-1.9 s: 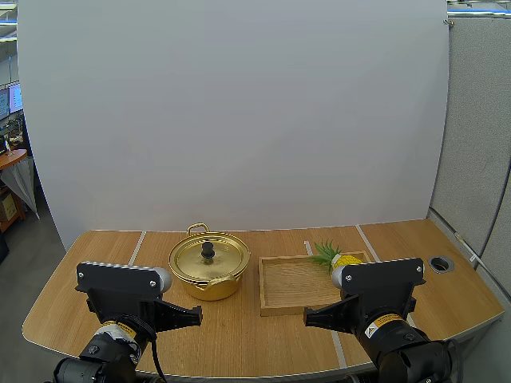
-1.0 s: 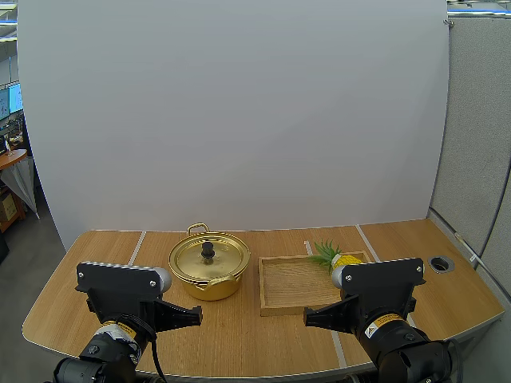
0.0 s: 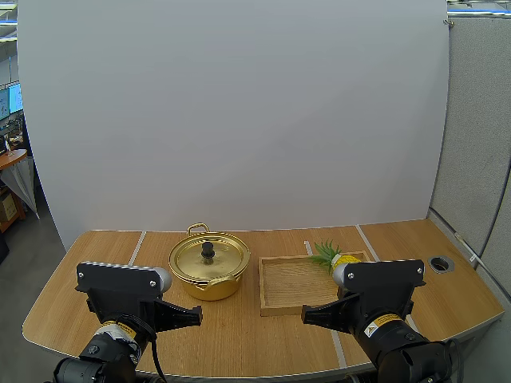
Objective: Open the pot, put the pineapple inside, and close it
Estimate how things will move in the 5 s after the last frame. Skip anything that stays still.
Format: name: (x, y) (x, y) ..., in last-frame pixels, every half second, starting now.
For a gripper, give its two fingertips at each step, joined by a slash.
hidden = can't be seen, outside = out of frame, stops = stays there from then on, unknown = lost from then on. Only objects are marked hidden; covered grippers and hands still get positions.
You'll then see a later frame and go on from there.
robot's left gripper: (159, 274)/(159, 274) (149, 235)/(149, 235) (119, 168)/(119, 168) (134, 187)/(134, 187) (180, 187)/(180, 187) (177, 195)/(200, 200) (180, 196)/(217, 208) (187, 209)/(221, 225) (196, 204)/(225, 219) (199, 210)/(223, 227) (201, 222)/(224, 238)
robot's right gripper: (346, 285)/(346, 285) (353, 250)/(353, 250) (370, 224)/(370, 224) (383, 229)/(383, 229) (376, 232)/(376, 232) (376, 226)/(376, 226) (348, 216)/(395, 214) (347, 214)/(395, 212) (349, 234)/(397, 231) stops

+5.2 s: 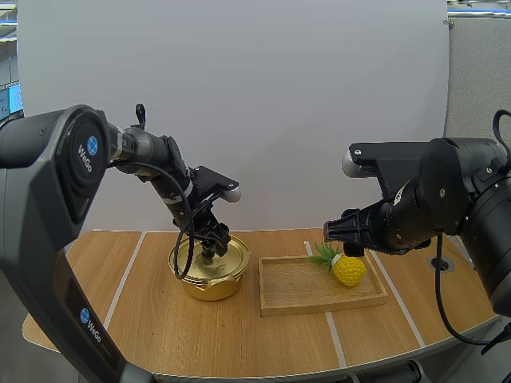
gold pot lid with black knob: (209, 256) (205, 235) (200, 214) (193, 154) (180, 18) hidden hidden hidden hidden hidden hidden
robot's left gripper: (201, 226)/(224, 242) (202, 233)/(224, 248) (208, 237)/(216, 243) (191, 129)/(201, 136) outside outside stops
robot's right gripper: (349, 234)/(397, 231) (349, 234)/(397, 231) (349, 234)/(397, 231) (349, 234)/(397, 231) (350, 235)/(397, 232) (351, 238)/(397, 227) (343, 259)/(379, 238) (334, 260)/(365, 238) (341, 259)/(368, 238) (342, 253)/(367, 235) (339, 261)/(362, 243)

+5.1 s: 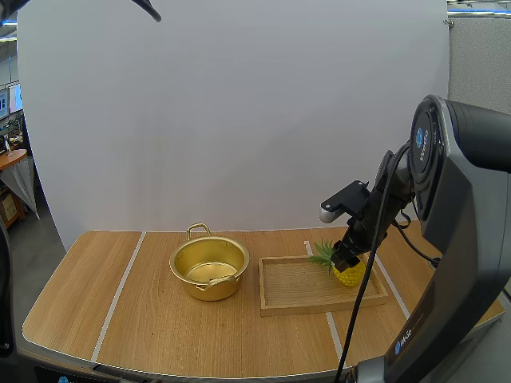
toy pineapple: (341, 266) (340, 266) (339, 266) (339, 259) (341, 239) (342, 213) (338, 184) (328, 174) (311, 179) (304, 181) (292, 172)
robot's right gripper: (339, 261)/(361, 243) (334, 262)/(356, 244) (332, 273)/(354, 256) (333, 277)/(354, 260) (331, 276)/(350, 263) (332, 221)/(357, 208) (333, 186)/(364, 170) (313, 187)/(347, 173) (295, 190)/(328, 179) (291, 194)/(324, 183) (278, 186)/(309, 173)

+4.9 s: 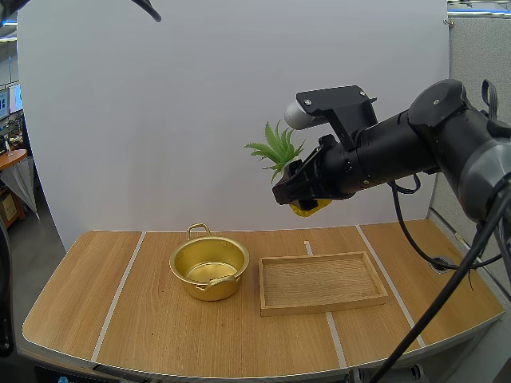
toy pineapple: (293, 172) (289, 172) (261, 186) (233, 203) (218, 217) (203, 232) (204, 246) (209, 261) (212, 267) stops
robot's right gripper: (279, 186)/(311, 174) (274, 185)/(303, 173) (249, 201)/(278, 183) (211, 229)/(238, 206) (193, 226)/(220, 207) (192, 244)/(215, 226) (203, 255)/(225, 239) (204, 269)/(226, 253) (202, 274)/(226, 256) (198, 210)/(229, 192) (219, 160)/(258, 140)

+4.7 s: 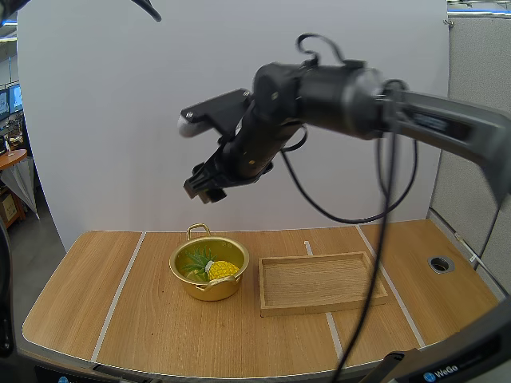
gold pot lid with black knob: hidden hidden hidden hidden hidden hidden hidden (165, 32) (177, 105) (189, 178) (198, 230)
robot's left gripper: outside outside outside outside outside outside outside outside (175, 73)/(186, 81) (186, 175)/(195, 184) (199, 205)/(207, 214)
robot's right gripper: (204, 187)/(238, 168) (234, 149)/(276, 128) (276, 218)/(318, 195) (301, 259)/(346, 236) (323, 257)/(324, 257) (321, 259)/(321, 259) (321, 260)/(321, 260) stops

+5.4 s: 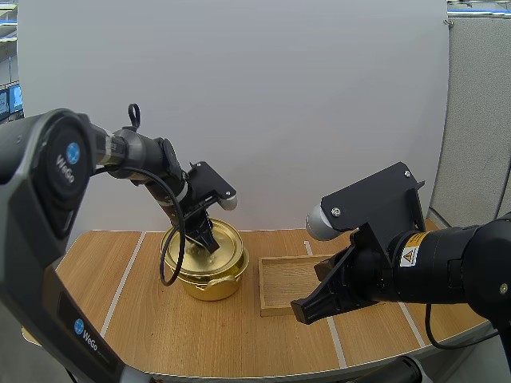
gold pot lid with black knob: (202, 247) (209, 252) stops
robot's left gripper: (202, 221)/(209, 229) (209, 230)/(216, 238) (210, 233)/(217, 241) (210, 234)/(217, 242) (204, 224)/(222, 245) (188, 136)/(212, 166) (143, 75)/(188, 122) (117, 86)/(172, 132) (155, 191)/(155, 191) (148, 153)/(149, 153) (146, 178)/(146, 178)
robot's right gripper: (323, 262)/(323, 262) (323, 263)/(323, 263) (323, 263)/(323, 263) (323, 263)/(323, 263) (323, 263)/(323, 263) (323, 264)/(323, 264) (323, 264)/(323, 264) (323, 264)/(323, 264) (320, 264)/(320, 264) (351, 196)/(351, 196) (355, 194)/(355, 194)

